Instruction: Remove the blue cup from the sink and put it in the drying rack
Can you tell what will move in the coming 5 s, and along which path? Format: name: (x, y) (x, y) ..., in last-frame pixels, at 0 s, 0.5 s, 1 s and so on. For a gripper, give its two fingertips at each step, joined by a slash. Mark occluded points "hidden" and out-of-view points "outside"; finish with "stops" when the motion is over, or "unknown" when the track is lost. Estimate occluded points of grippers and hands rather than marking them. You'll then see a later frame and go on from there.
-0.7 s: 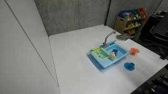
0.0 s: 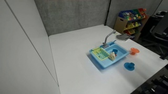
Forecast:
blue cup: (115, 51) (115, 51) (115, 51) (115, 51) (115, 51) (115, 51) (115, 51) (115, 51) (115, 51) (114, 50) (114, 47)
gripper: outside/(163, 37) (157, 34)/(149, 38) (141, 36)/(134, 39) (131, 39)/(124, 41) (125, 43)/(118, 44) (120, 46)/(113, 47) (117, 48)/(110, 49) (116, 49)/(110, 51) (115, 51)/(111, 52) (113, 51)/(113, 51) (114, 47)/(114, 47)

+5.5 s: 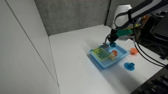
blue cup: (113, 45) (111, 47) (111, 47) (109, 49) (107, 50) (106, 51) (103, 54) (101, 55) stops
gripper: (111, 44)/(111, 44) (109, 47)/(109, 47) (109, 47)/(109, 47) (108, 49)/(108, 49) (105, 50)/(105, 50) (104, 51)/(104, 51) (105, 52)/(104, 53) (107, 49)/(102, 52) (111, 44)/(105, 46) (120, 40)/(113, 42) (133, 35)/(125, 38)

